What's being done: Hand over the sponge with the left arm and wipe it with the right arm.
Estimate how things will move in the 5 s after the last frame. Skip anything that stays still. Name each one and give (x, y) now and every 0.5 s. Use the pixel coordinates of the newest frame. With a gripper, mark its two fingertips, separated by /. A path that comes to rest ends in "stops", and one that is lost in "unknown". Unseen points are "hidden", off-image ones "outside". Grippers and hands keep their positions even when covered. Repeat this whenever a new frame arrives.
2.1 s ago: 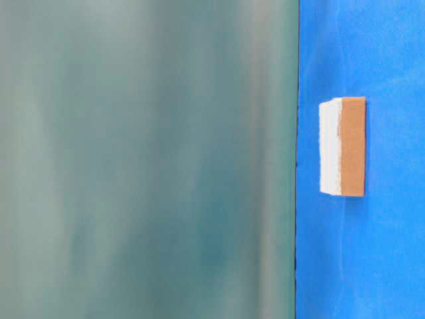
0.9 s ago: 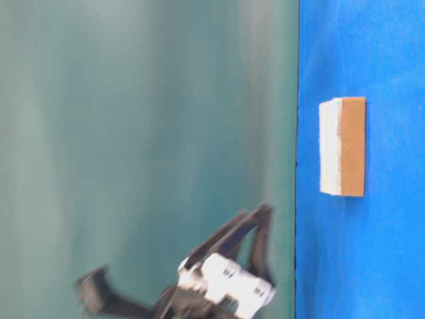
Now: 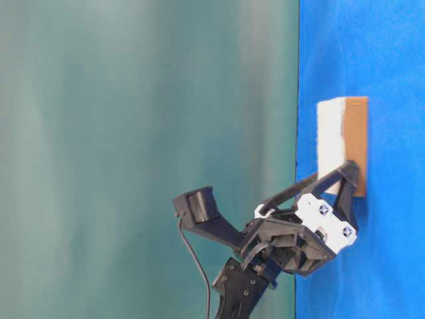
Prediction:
white and brown sponge: (343, 146) (308, 154) (274, 162) (266, 173) (267, 174) (269, 176) (273, 178) (277, 180) (277, 167) (263, 144) (372, 142)
left gripper: (356, 164)/(334, 167) (317, 175)/(302, 176) (279, 186)/(270, 185) (274, 202)/(265, 198) (274, 203)/(266, 199) (275, 203)/(267, 199) (274, 202)/(266, 198) (273, 202)/(265, 198) (239, 228)/(230, 224) (197, 288)/(188, 283) (191, 300)/(182, 294)
right gripper: outside outside outside outside (173, 73)/(178, 67) (221, 140)/(226, 133) (246, 148)/(246, 143) (271, 157)/(267, 152) (276, 144)/(271, 140) (263, 121)/(258, 117) (367, 121)/(361, 119)

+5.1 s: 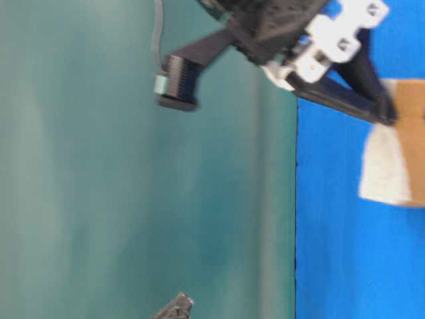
white and brown sponge: (400, 142) (387, 146) (351, 141) (367, 148) (403, 157) (388, 146) (351, 136) (388, 150) (413, 156) (390, 145) (378, 145)
right gripper: (394, 122)/(388, 120) (382, 130)/(376, 127) (348, 127)/(343, 124) (373, 130)/(367, 127) (415, 133)/(407, 130) (386, 128)/(380, 125) (349, 121)/(344, 119) (389, 120)/(387, 118) (415, 123)/(413, 120) (389, 126)/(382, 123) (375, 128)/(368, 125)

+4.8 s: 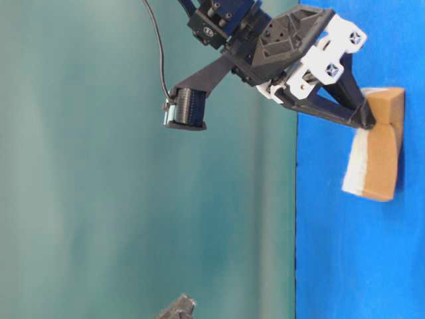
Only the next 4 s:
right gripper: (373, 127)/(367, 124) (377, 129)/(370, 126) (381, 131)/(366, 130) (362, 129)/(335, 131) (299, 121)/(276, 124) (249, 114)/(229, 118) outside outside outside

